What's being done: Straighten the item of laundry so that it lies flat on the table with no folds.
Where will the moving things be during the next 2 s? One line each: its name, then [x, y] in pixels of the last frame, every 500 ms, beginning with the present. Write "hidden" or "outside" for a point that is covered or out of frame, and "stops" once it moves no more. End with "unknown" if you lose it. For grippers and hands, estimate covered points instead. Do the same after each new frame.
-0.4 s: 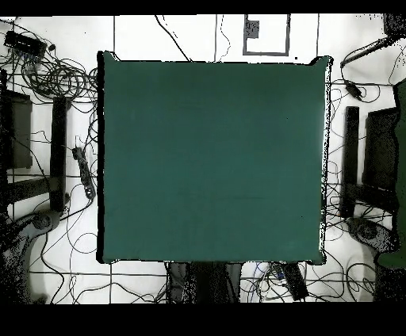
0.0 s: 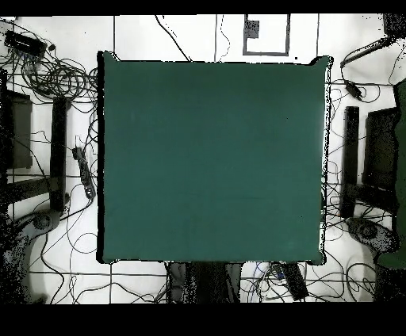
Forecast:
white sign with handwriting: hidden hidden [241, 14] [231, 16] [233, 15]

